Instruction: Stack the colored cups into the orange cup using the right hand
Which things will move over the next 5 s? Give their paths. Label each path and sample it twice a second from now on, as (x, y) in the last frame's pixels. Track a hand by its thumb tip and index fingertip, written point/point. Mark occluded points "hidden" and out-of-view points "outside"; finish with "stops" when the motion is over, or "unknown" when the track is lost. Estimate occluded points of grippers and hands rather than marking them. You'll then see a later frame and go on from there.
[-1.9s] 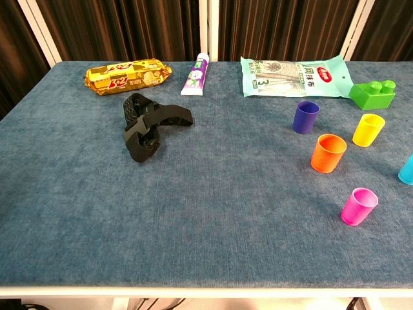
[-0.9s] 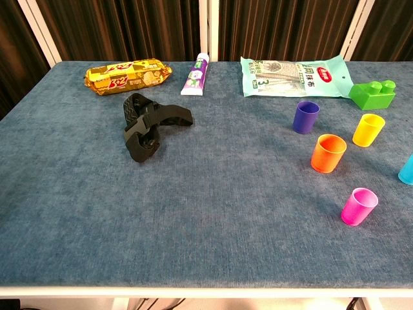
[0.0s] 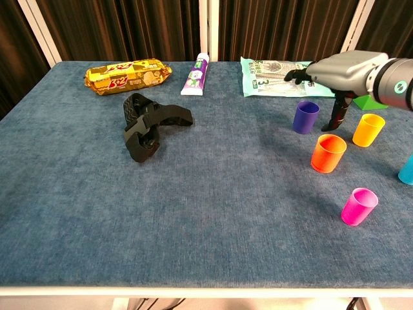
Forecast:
dark purple cup: (306, 118) (306, 118) (305, 116) (308, 92) (338, 101) (343, 122) (337, 137) (330, 151) stops
five-fingered robot hand: (323, 129)/(297, 83) (314, 130)/(299, 98) (312, 124)/(307, 100) (314, 101)/(313, 75) (347, 111)/(329, 87) (353, 132)/(333, 108) (351, 141)/(330, 114) (363, 129)/(338, 92) (387, 107)/(371, 73) (380, 118)/(365, 87) (387, 132)/(367, 99)

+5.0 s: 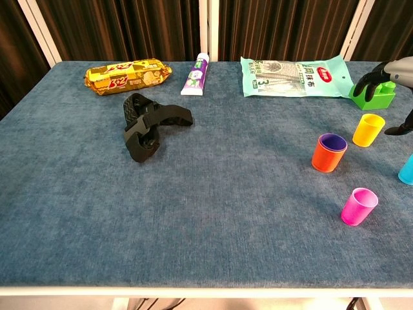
dark purple cup: (330, 151) (330, 151) (330, 151) (330, 151) (338, 153) stops
yellow cup: (368, 130) (368, 130) (367, 124) (352, 112) (345, 136) (337, 151) stops
light blue cup: (412, 168) (412, 168) (412, 168) (412, 168) (412, 168) (412, 168) (412, 168) (412, 168) (412, 168) (412, 160) (380, 140)
orange cup: (328, 153) (328, 153) (328, 153) (328, 153) (338, 155) stops
five-fingered robot hand: (387, 132)/(367, 99) (378, 134)/(363, 116) (375, 127)/(363, 109) (364, 114)/(349, 95) (355, 140)/(338, 122) (374, 136)/(342, 92) (399, 102)/(412, 55) (412, 179)/(412, 143) (412, 174)/(406, 154) (412, 167)/(409, 151) (382, 150)/(372, 131)

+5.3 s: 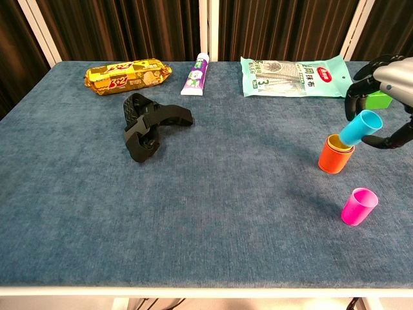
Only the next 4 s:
light blue cup: (361, 127) (342, 146) (337, 149) (337, 149) (337, 149) (337, 149) (337, 149) (337, 149) (340, 151)
pink cup: (359, 207) (359, 207) (359, 207) (359, 207) (358, 206) (357, 195) (358, 158) (351, 122) (349, 136)
five-fingered robot hand: (363, 139)/(350, 119) (358, 148)/(333, 102) (372, 192)/(326, 139) (380, 224)/(328, 176) (370, 220)/(338, 188) (364, 205)/(344, 183) (364, 169)/(348, 145) (355, 132)/(343, 110) (355, 145)/(340, 126)

